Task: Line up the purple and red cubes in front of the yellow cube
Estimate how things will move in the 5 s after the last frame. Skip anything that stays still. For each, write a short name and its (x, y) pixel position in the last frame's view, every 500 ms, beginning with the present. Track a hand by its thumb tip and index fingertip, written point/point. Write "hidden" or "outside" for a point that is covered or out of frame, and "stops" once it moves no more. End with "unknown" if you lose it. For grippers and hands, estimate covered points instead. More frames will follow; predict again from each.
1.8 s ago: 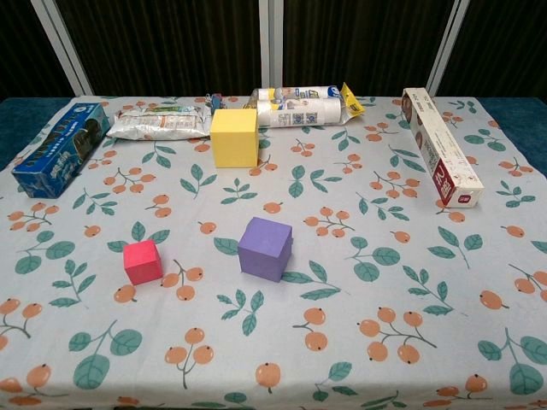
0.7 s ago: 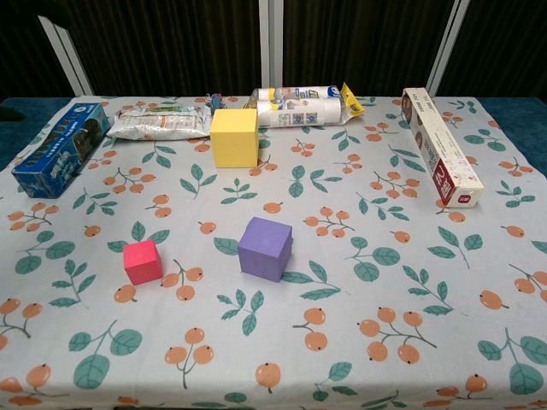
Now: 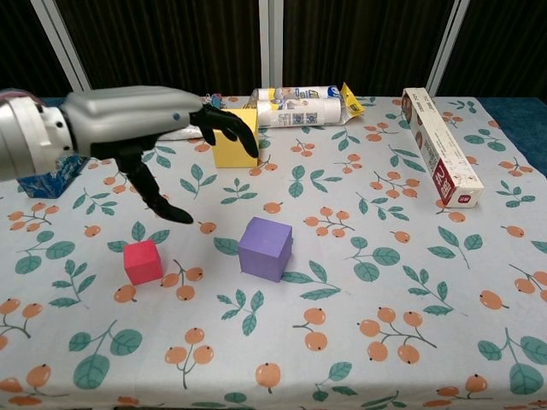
purple cube: (265, 249) (265, 249) (266, 248) (264, 205) (262, 171) (259, 177) (257, 181) (258, 184) (258, 184) (254, 182) (244, 178)
five-fingered robot hand: (190, 220)/(256, 155) (243, 258)/(302, 198) (253, 263)/(287, 225) (248, 218)/(287, 187) (244, 183)/(287, 159) (244, 185)/(287, 162) (247, 168)/(300, 123) (269, 167)/(326, 104) (287, 182)/(343, 123) (277, 190)/(331, 139) (256, 187)/(312, 140)

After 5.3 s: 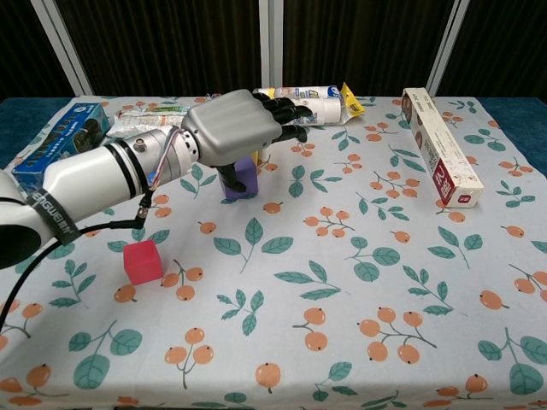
purple cube: (238, 175) (227, 175) (227, 175) (232, 175) (237, 175) (238, 175) (236, 175) (235, 174) (234, 167) (232, 163) (232, 163)
five-fingered robot hand: (243, 189)/(303, 140) (208, 177)/(268, 128) (185, 172)/(247, 121) (203, 166)/(260, 118) (216, 168)/(269, 117) (228, 174)/(280, 120) (245, 183)/(302, 128) (246, 184)/(300, 131) (245, 177)/(297, 126) (244, 173)/(291, 121) (215, 177)/(268, 118)

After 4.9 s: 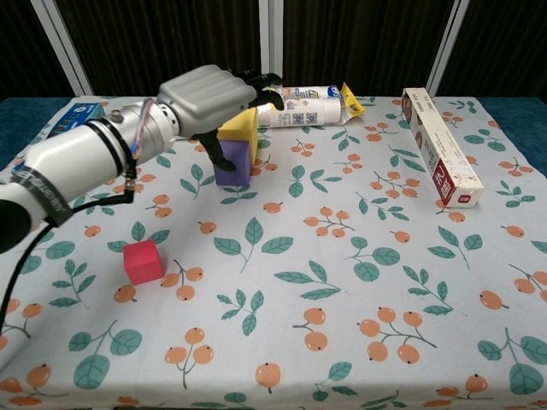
red cube: (143, 261) (143, 261) (143, 261) (143, 261) (143, 261) (145, 240) (220, 183) (236, 185) (238, 185) (241, 185) (241, 190)
five-fingered robot hand: (233, 167)/(281, 108) (144, 217)/(215, 156) (121, 269)/(190, 233) (117, 272)/(179, 242) (121, 270)/(160, 253) (127, 247)/(160, 233) (203, 187)/(235, 177) (222, 190)/(250, 184) (225, 189)/(253, 183) (227, 186)/(259, 170) (225, 182)/(269, 143)

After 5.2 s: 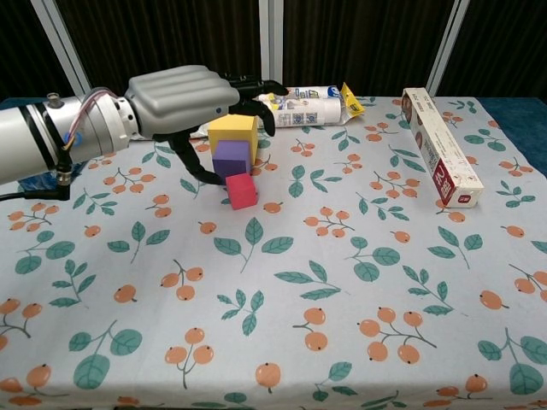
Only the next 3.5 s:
red cube: (241, 191) (241, 191) (240, 191) (232, 187) (229, 184) stops
five-fingered robot hand: (224, 181)/(272, 134) (263, 192)/(317, 141) (259, 196)/(311, 151) (245, 195)/(295, 153) (233, 193)/(284, 150) (223, 191)/(274, 147) (191, 170)/(231, 110) outside

